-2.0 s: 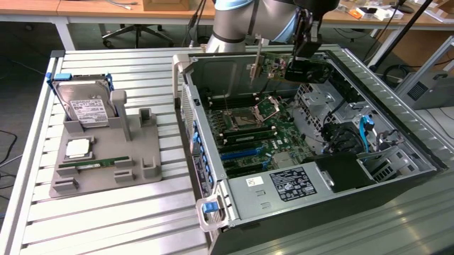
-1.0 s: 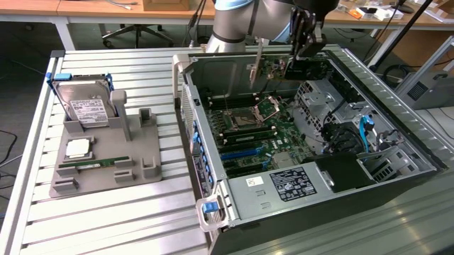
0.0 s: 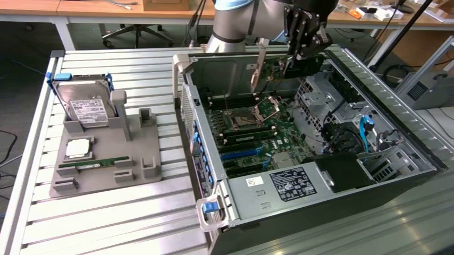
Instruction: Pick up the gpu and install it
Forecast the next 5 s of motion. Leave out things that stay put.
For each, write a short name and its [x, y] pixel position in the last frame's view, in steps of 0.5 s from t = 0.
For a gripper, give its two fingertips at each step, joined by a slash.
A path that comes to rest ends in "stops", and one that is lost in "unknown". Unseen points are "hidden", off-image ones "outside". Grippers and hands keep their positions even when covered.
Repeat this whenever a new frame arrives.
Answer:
graphics card: [286, 67] [285, 68] [284, 68] [282, 69] [281, 69] [279, 70] stops
gripper: [291, 59]/[294, 64] [291, 59]/[294, 64] [287, 60]/[291, 65] [283, 62]/[286, 67] stops

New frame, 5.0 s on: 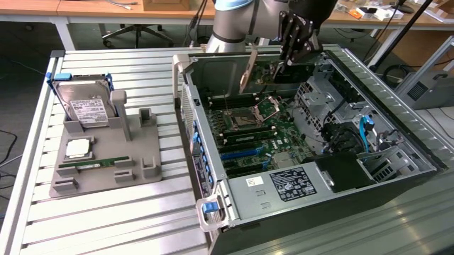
graphics card: [277, 72] [278, 73] [278, 74] [279, 75] [279, 76] [279, 77] [280, 78] [280, 79] stops
gripper: [282, 64]/[285, 70] [282, 65]/[285, 70] [282, 66]/[286, 72] [283, 68]/[287, 73] [284, 68]/[287, 74] [284, 69]/[288, 75] [285, 70]/[288, 75] [285, 71]/[289, 76] stops

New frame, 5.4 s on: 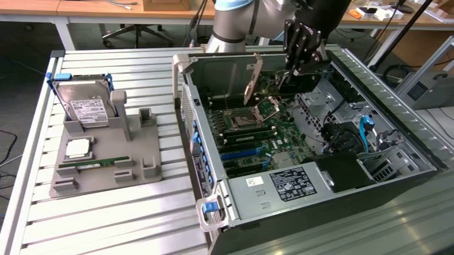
graphics card: [282, 83] [283, 83] [284, 84] [285, 86] [285, 87] [286, 88] [286, 89] [287, 90] [288, 92] stops
gripper: [287, 74]/[291, 80] [288, 75]/[291, 81] [289, 77]/[292, 82] [289, 77]/[293, 83] [290, 79]/[293, 84] [290, 79]/[294, 85] [291, 81]/[295, 86] [292, 82]/[296, 87] [293, 83]/[297, 89] stops

